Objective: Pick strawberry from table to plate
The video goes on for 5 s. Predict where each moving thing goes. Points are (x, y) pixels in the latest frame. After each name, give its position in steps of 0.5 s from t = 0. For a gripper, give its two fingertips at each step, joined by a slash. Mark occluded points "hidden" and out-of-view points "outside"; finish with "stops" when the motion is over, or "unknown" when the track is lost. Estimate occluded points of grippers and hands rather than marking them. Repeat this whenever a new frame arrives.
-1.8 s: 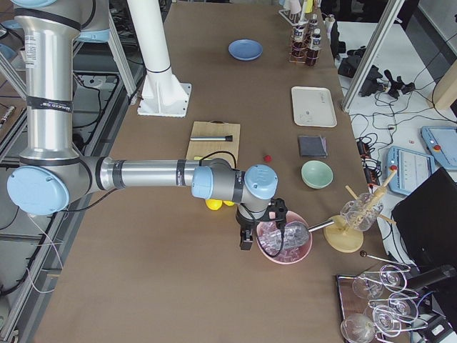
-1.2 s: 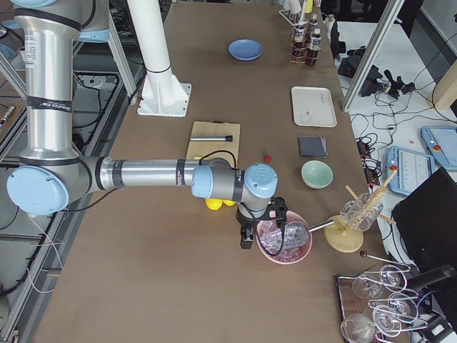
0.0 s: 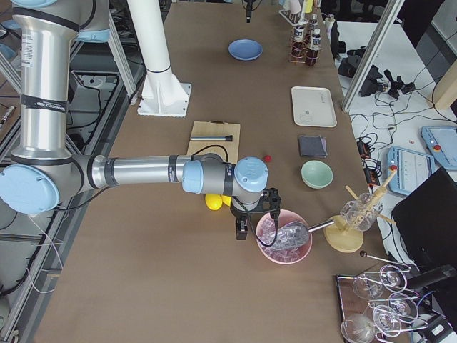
blue plate: (245, 49) (245, 49) (245, 49) (245, 50) (246, 52) (252, 58) (256, 67) (248, 82) (241, 97) stops
left gripper: (241, 239)/(241, 234) (241, 239)/(242, 233) (242, 238)/(243, 232) (244, 235)/(244, 230) (248, 231)/(247, 226) (259, 214)/(258, 209) (269, 198)/(267, 193) (272, 182)/(270, 177) (274, 167)/(273, 162) (272, 165)/(271, 160) (271, 163)/(269, 158)
right gripper: (248, 22)/(248, 19) (248, 32)/(248, 29) (247, 42)/(247, 38) (248, 43)/(248, 40) (250, 45)/(250, 42) (252, 51)/(252, 48) (253, 58)/(253, 55) (245, 72)/(245, 69) (237, 86)/(237, 84) stops

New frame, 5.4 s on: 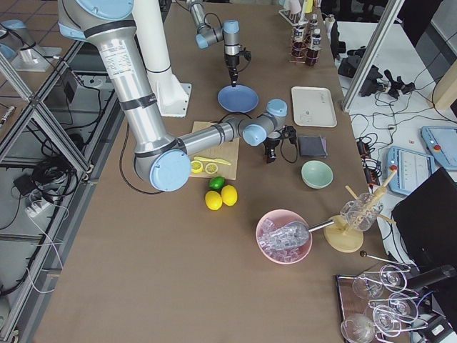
red strawberry: (267, 159) (261, 141) (255, 123) (247, 108) (235, 99) stops
left gripper: (270, 162)/(268, 158) (263, 144)/(262, 140) (256, 126)/(256, 122) (248, 110)/(248, 106) (235, 100)/(236, 97) (236, 103)/(237, 98) (241, 111)/(241, 106) (261, 145)/(261, 140) (276, 185)/(275, 180) (276, 245)/(275, 240) (275, 254)/(274, 249)
right gripper: (233, 87)/(233, 84) (237, 81)/(237, 78) (240, 75)/(240, 72) (243, 68)/(243, 65) (248, 59)/(248, 56) (249, 57)/(249, 54) (250, 52)/(250, 49) (255, 33)/(255, 31) (258, 20)/(258, 17) outside outside

